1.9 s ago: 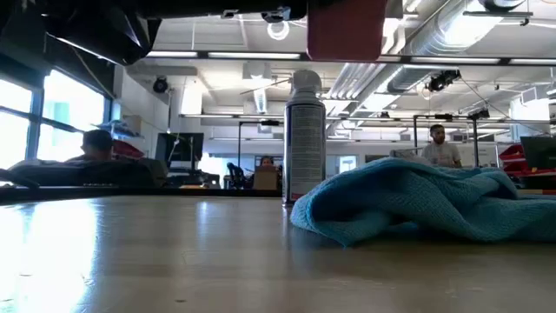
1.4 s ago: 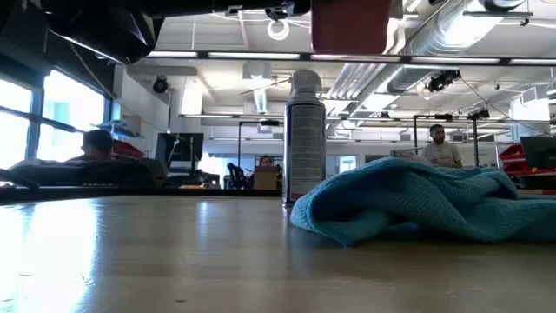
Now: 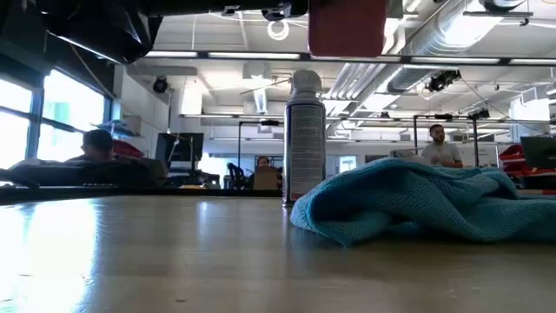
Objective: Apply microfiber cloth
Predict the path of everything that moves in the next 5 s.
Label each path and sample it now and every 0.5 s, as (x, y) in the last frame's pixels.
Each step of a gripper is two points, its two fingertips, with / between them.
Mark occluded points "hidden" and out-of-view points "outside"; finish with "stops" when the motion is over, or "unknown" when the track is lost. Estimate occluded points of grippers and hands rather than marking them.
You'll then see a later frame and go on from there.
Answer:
blue microfiber cloth: (432, 203) (432, 203) (432, 203) (432, 203) (432, 203) (432, 203) (438, 204) (465, 183) (480, 86) (499, 81) (518, 76)
phone in pink case: (347, 12) (338, 17) (344, 10) (340, 13) (333, 18) (314, 14) (280, 1) (272, 13) (349, 43) (379, 30) (409, 18)
left gripper: (352, 3)/(352, 0) (346, 7)/(346, 0) (349, 3)/(349, 0) (349, 6)/(348, 1) (347, 11)/(345, 3) (346, 14)/(343, 3) outside (282, 22)/(279, 11) (356, 75)/(358, 53) (391, 52)/(391, 32) (425, 28)/(423, 12)
right gripper: outside outside outside outside outside outside (435, 185)/(413, 167) (470, 201)/(459, 183) outside outside outside

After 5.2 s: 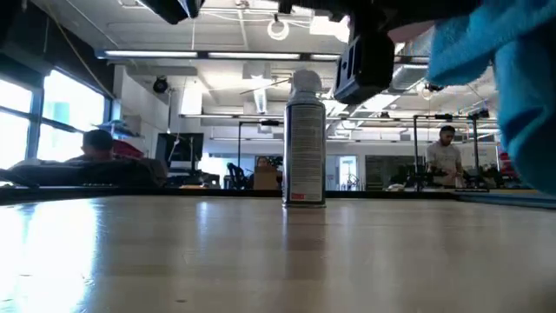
blue microfiber cloth: (526, 74) (527, 99) (529, 125) (532, 144) (536, 160) (540, 175) (517, 126) (534, 80) (534, 78) (523, 100) (519, 94)
phone in pink case: (421, 13) (439, 31) (458, 49) (467, 69) (470, 90) (473, 111) (469, 113) (482, 61) (491, 26) (437, 18) (407, 15)
left gripper: (439, 19)/(436, 4) (450, 48)/(448, 30) (460, 77)/(460, 55) (465, 104)/(465, 80) (465, 128)/(466, 106) (465, 153)/(467, 131) (453, 146)/(457, 126) (469, 90)/(471, 71) (476, 61)/(478, 42) (445, 36)/(443, 20) (427, 24)/(424, 9)
right gripper: outside outside outside outside outside (540, 109)/(530, 102) (504, 39)/(492, 32) outside outside outside (499, 17)/(488, 12)

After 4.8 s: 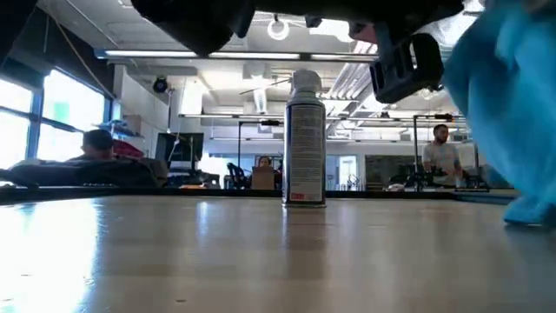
blue microfiber cloth: (517, 113) (521, 65) (513, 52) (524, 64) (536, 75) (526, 79) (509, 110) (511, 120) (523, 103) (528, 125) (524, 149)
phone in pink case: (404, 13) (413, 19) (434, 13) (445, 12) (456, 11) (429, 4) (458, 5) (492, 7) (495, 5) hidden hidden
left gripper: (426, 22)/(422, 7) (430, 28)/(427, 12) (447, 28)/(446, 11) (455, 29)/(454, 12) (462, 31)/(462, 13) outside (495, 35)/(495, 16) (497, 32)/(497, 13) (499, 29)/(499, 9) outside outside
right gripper: (499, 17)/(488, 12) outside outside outside outside outside outside outside outside outside (484, 74)/(477, 69)

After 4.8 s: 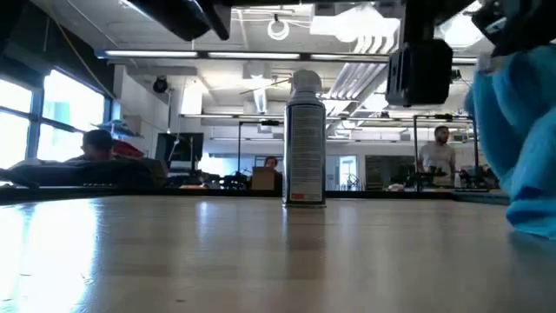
blue microfiber cloth: (530, 143) (515, 156) (500, 169) (490, 182) (496, 192) (493, 190) stops
phone in pink case: hidden hidden hidden (214, 89) (80, 150) (30, 172) (25, 184) (56, 203) stops
left gripper: outside outside outside (233, 125)/(231, 115) (86, 181)/(92, 173) (41, 201)/(47, 192) (55, 190)/(63, 182) (108, 157)/(116, 151) (125, 118)/(132, 111) (130, 94)/(135, 86) (135, 76)/(137, 68)
right gripper: (493, 63)/(486, 57) (471, 91)/(464, 86) (449, 120)/(443, 115) (432, 150)/(427, 146) (434, 178)/(429, 173) (427, 170)/(423, 164) (424, 147)/(419, 141) (433, 84)/(431, 74) (453, 44)/(460, 28) (439, 41)/(444, 29) (431, 36)/(434, 28)

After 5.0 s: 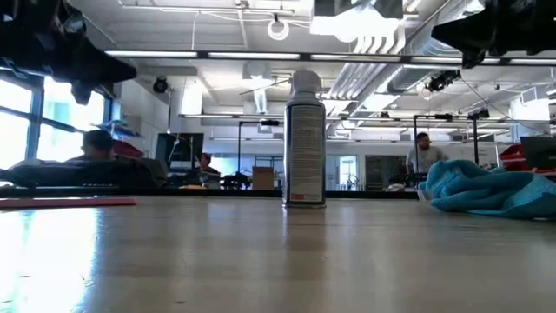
left gripper: (135, 76)/(137, 68) (134, 82)/(136, 75) (135, 89)/(138, 83) (136, 90)/(138, 84) (137, 85)/(139, 79) (140, 81)/(142, 74) (142, 77)/(144, 70) stops
right gripper: (431, 36)/(434, 28) (439, 57)/(441, 50) (440, 70)/(443, 63) (436, 73)/(438, 66) (432, 82)/(434, 74) stops

